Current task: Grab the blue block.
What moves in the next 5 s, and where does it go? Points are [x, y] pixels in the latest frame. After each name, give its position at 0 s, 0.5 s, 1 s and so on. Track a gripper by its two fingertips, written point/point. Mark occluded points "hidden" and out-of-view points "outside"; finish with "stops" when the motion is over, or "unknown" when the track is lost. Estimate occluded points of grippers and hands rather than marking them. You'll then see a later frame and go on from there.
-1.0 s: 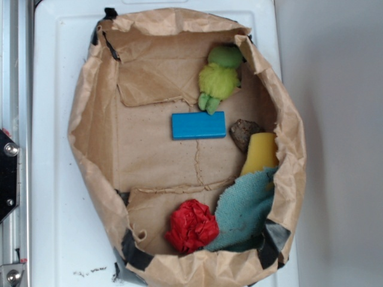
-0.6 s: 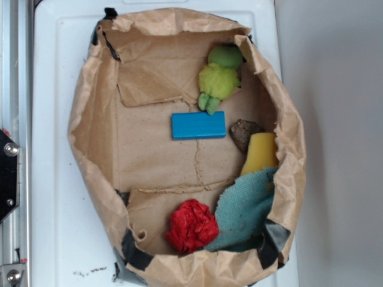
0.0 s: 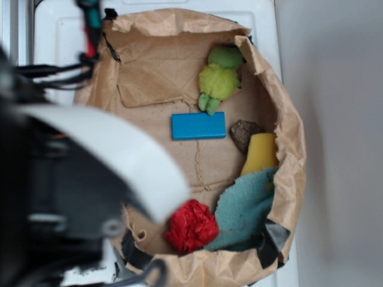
black robot gripper: [39, 245]/[39, 135] [147, 203]/[147, 94] [181, 188]/[181, 87] [197, 181]/[197, 84] [200, 179]/[200, 86] [198, 170]/[198, 84] [197, 157]/[196, 79] [199, 155]/[199, 82] [202, 154]/[202, 84] [201, 158]/[200, 93] [201, 156]/[199, 98]

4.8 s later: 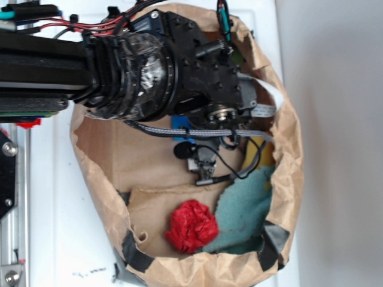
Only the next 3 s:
blue rectangular block: [198, 126] [199, 128] [199, 131] [192, 125] [183, 111] [178, 97] [168, 91]
black robot gripper: [201, 158]/[199, 94] [201, 153]/[198, 104] [201, 148]/[197, 114] [194, 140]/[189, 110] [186, 129]/[180, 95] [181, 116]/[174, 80] [172, 111]/[165, 73]

